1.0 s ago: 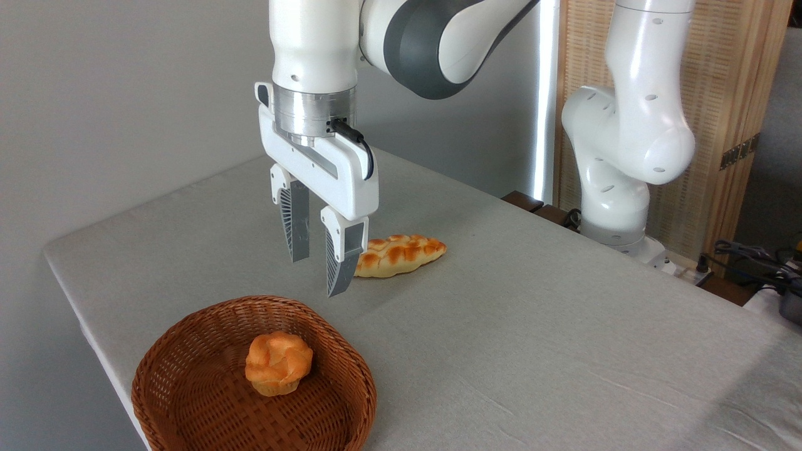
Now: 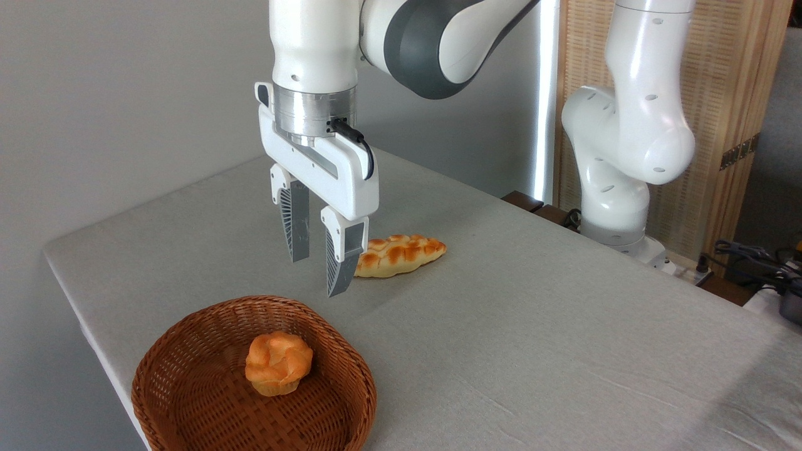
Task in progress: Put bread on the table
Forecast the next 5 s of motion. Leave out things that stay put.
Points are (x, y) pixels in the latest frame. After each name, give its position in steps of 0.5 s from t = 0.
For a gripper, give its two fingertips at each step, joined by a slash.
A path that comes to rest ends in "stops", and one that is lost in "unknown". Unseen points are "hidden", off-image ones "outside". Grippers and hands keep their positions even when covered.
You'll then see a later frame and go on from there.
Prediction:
round orange bread bun: (278, 363) (278, 363) (278, 363) (278, 363) (278, 363) (278, 363) (278, 363) (277, 362) (277, 362) (276, 362) (264, 352)
robot gripper: (301, 259)/(337, 294) (301, 259)/(337, 294) (301, 259)/(337, 294) (299, 261)/(336, 296) (290, 281)/(327, 317) (277, 314)/(312, 351) (266, 341)/(301, 380) (266, 343)/(299, 381) (268, 346)/(294, 376) (268, 347)/(291, 373) (257, 335)/(277, 359)

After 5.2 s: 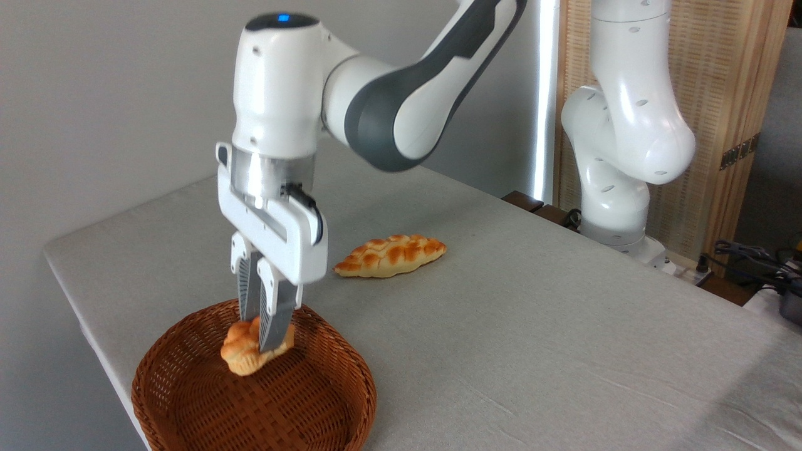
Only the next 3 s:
round orange bread bun: (257, 345) (307, 312) (357, 279) (378, 297) (399, 315) stops
robot gripper: (249, 327)/(269, 350) (298, 296)/(320, 318) (347, 266)/(370, 286) (354, 272)/(383, 299) (361, 279)/(397, 312) (347, 275)/(383, 309) (313, 251)/(346, 286)

